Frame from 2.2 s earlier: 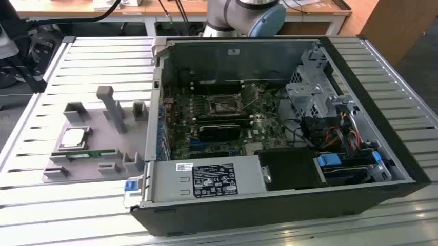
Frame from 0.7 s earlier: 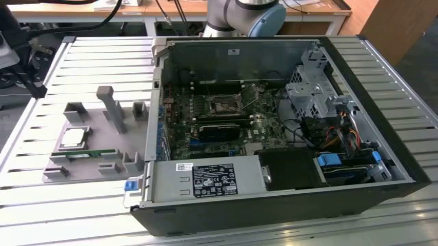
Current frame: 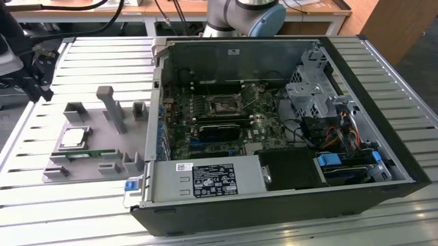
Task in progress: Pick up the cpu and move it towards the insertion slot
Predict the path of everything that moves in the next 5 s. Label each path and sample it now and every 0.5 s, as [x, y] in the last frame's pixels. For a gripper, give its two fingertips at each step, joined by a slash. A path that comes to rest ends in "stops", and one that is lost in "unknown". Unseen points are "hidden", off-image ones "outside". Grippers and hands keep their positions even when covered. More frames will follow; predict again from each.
black two-finger gripper: [35, 101]/[49, 100] [31, 104]/[57, 102] [30, 107]/[63, 105] [31, 110]/[66, 108] [32, 111]/[67, 109] [33, 112]/[68, 110] [35, 114]/[69, 112] [36, 115]/[70, 113] [37, 116]/[71, 114] stops

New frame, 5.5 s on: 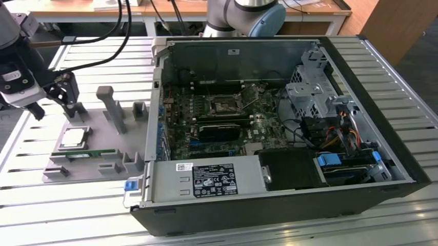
black two-finger gripper: [40, 120]/[73, 118] [41, 121]/[73, 119] [42, 123]/[74, 120] [43, 124]/[75, 122] [44, 125]/[77, 123] [43, 126]/[79, 124] [42, 127]/[81, 125] [42, 128]/[83, 126] [44, 130]/[84, 128] [45, 132]/[86, 129] [47, 134]/[87, 131]

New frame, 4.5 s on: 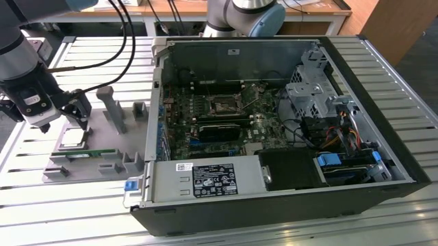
black two-finger gripper: [45, 132]/[86, 129] [47, 134]/[87, 131] [49, 135]/[88, 133] [51, 137]/[89, 134] [53, 138]/[90, 135] [54, 139]/[90, 136] [54, 140]/[91, 137] [55, 140]/[91, 138] [56, 141]/[91, 138] [58, 141]/[88, 139] [60, 141]/[85, 139]

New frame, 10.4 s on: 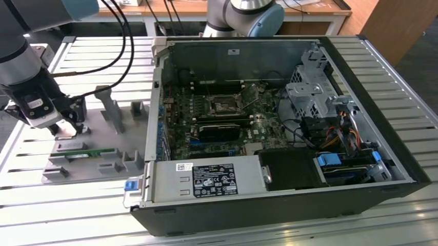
silver square CPU: [66, 131] [64, 128] [62, 126] [60, 124] [58, 122] [57, 120] [56, 119] [55, 118] [54, 117] [53, 115] [51, 114]
black two-finger gripper: [55, 134]/[79, 132] [52, 132]/[77, 130] [50, 129]/[75, 127] [48, 127]/[74, 125] [47, 125]/[73, 123] [45, 123]/[71, 121] [44, 122]/[70, 120] [43, 121]/[69, 119] [42, 120]/[69, 118] [41, 119]/[68, 117] [40, 117]/[67, 116]

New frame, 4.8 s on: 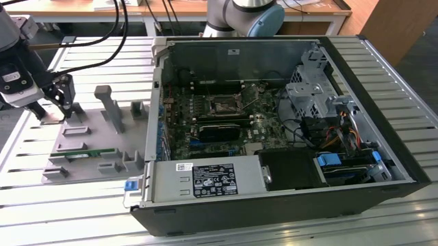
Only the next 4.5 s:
silver square CPU: [52, 115] [51, 113] [49, 111] [48, 109] [46, 108] [45, 106] [44, 104] [42, 103] [40, 100] [38, 98]
black two-finger gripper: [40, 118]/[67, 116] [38, 116]/[66, 115] [37, 114]/[65, 113] [36, 113]/[64, 111] [34, 111]/[63, 110] [33, 109]/[61, 108] [31, 108]/[60, 106] [30, 106]/[59, 104] [27, 104]/[57, 102] [25, 102]/[55, 100]

